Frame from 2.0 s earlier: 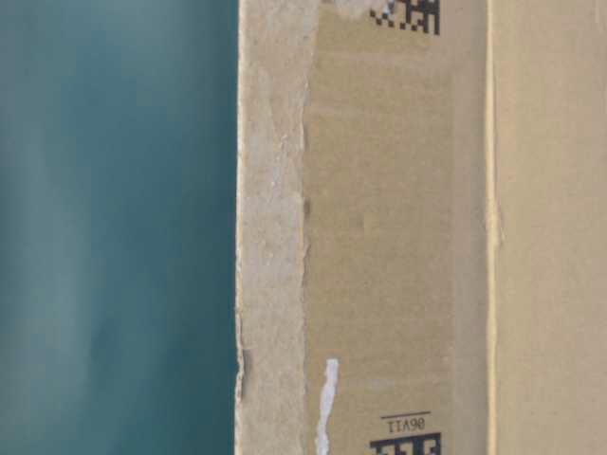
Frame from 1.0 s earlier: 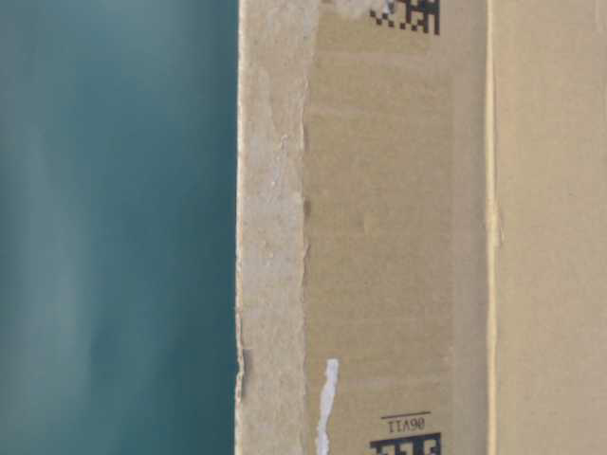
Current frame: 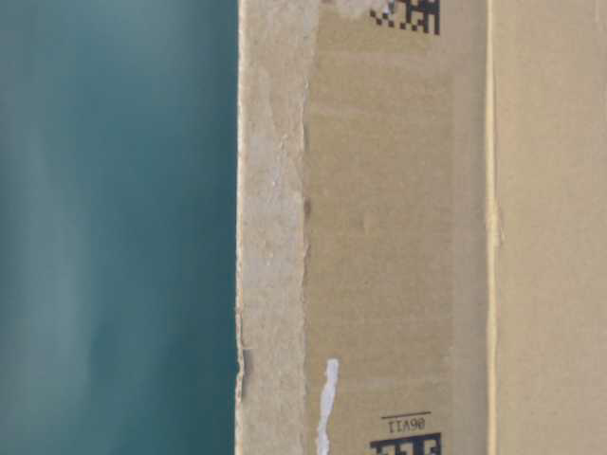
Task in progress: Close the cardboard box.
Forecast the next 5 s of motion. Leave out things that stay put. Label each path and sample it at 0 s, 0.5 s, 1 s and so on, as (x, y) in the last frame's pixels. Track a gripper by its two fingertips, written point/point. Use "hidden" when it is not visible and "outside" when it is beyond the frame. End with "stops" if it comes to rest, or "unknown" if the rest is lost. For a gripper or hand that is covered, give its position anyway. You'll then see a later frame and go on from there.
left gripper: outside (242, 419)/(247, 423) (141, 423)/(143, 428) (279, 252)/(284, 257) (337, 192)/(342, 196) (367, 171)/(372, 175) (371, 162)/(379, 166) stops
right gripper: outside (243, 24)/(248, 20) (143, 33)/(149, 29) (143, 34)/(149, 30) (142, 34)/(148, 30) (134, 32)/(139, 28) (112, 26)/(119, 22) outside outside outside (327, 27)/(345, 21)

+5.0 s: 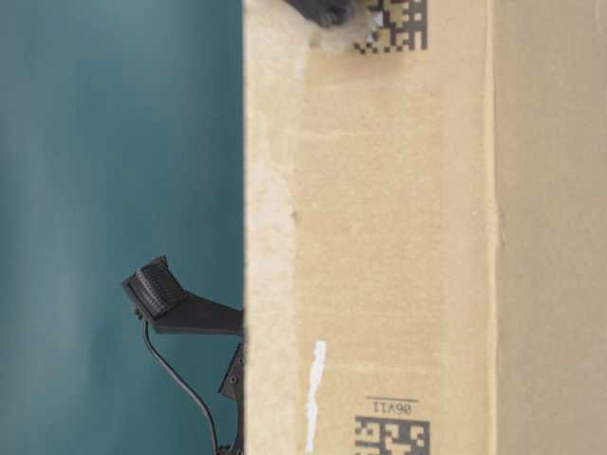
cardboard box: (426, 227) (459, 229) (465, 231) (459, 231) (459, 231) (460, 231) (449, 231) (451, 231) (476, 230) (493, 229) (493, 229)
left gripper: (375, 160)/(383, 164) (374, 159)/(383, 163) (339, 163)/(348, 167) (235, 203)/(244, 207) (232, 253)/(237, 259) (289, 273)/(291, 280) (263, 272)/(265, 279) (281, 302)/(283, 313) (355, 326)/(361, 336) (402, 336)/(411, 344) (403, 336)/(411, 344)
right gripper: (327, 27)/(345, 21) (401, 65)/(417, 58) (432, 82)/(448, 74) (432, 84)/(448, 75) (432, 85)/(448, 76) (432, 86)/(448, 77) (432, 86)/(448, 78) (432, 86)/(448, 78) (432, 87)/(448, 78) (421, 94)/(434, 86) (403, 102)/(416, 95)

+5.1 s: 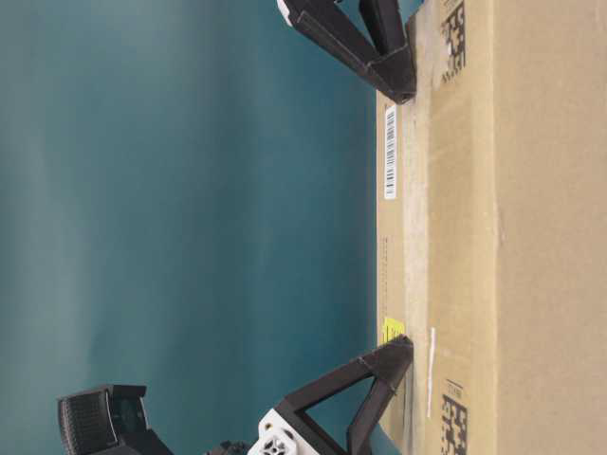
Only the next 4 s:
left gripper: (403, 336)/(412, 344) (404, 338)/(414, 348) (393, 369)/(405, 377) (388, 386)/(402, 392) (392, 383)/(407, 388) (397, 380)/(411, 385) stops

